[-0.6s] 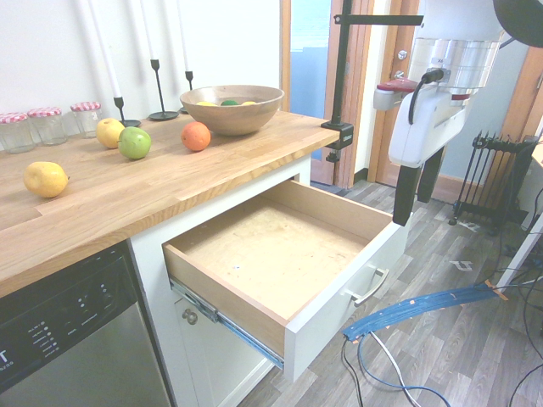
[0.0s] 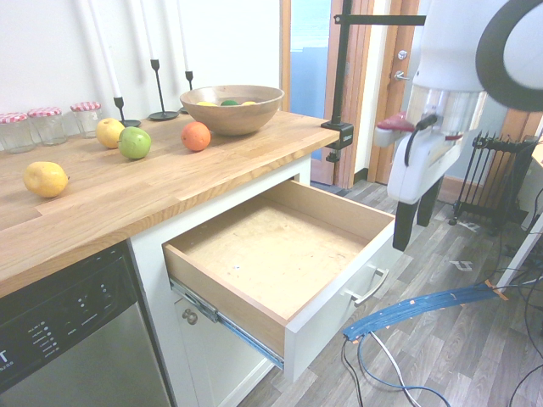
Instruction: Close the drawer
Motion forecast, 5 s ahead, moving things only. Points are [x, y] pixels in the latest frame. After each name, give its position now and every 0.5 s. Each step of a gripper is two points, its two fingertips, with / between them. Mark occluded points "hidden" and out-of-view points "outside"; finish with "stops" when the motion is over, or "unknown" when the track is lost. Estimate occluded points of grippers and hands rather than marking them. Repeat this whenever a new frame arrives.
wooden drawer with white front: [282, 266] [282, 266] [282, 266] [282, 266] [282, 266] [281, 266] [279, 265] [274, 262] [259, 253] [244, 244] [229, 235]
robot gripper with black fingers: [399, 249]/[423, 226] [390, 281]/[412, 256] [381, 312]/[401, 287] [372, 336]/[391, 311] [370, 329]/[386, 309] [372, 323]/[382, 313] [372, 316]/[376, 313] [363, 308]/[367, 305] [337, 294]/[340, 291] [310, 280]/[313, 278] [288, 262]/[292, 260]

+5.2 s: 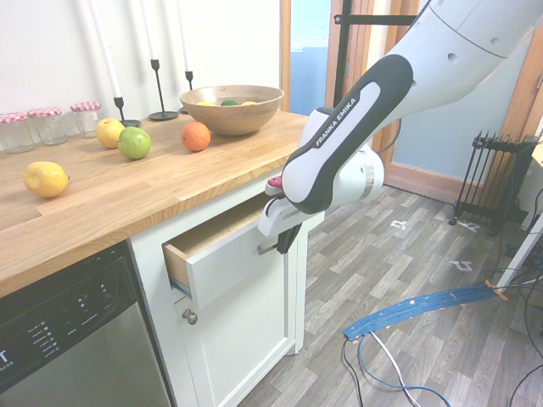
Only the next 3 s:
wooden drawer with white front: [222, 231] [214, 226] [210, 225] [208, 223] stops
robot gripper with black fingers: [281, 254]/[284, 252] [269, 247]/[272, 245] [261, 247]/[264, 245] [257, 247]/[260, 245] [251, 239]/[255, 238] [252, 231]/[256, 230] [283, 240]/[288, 239]

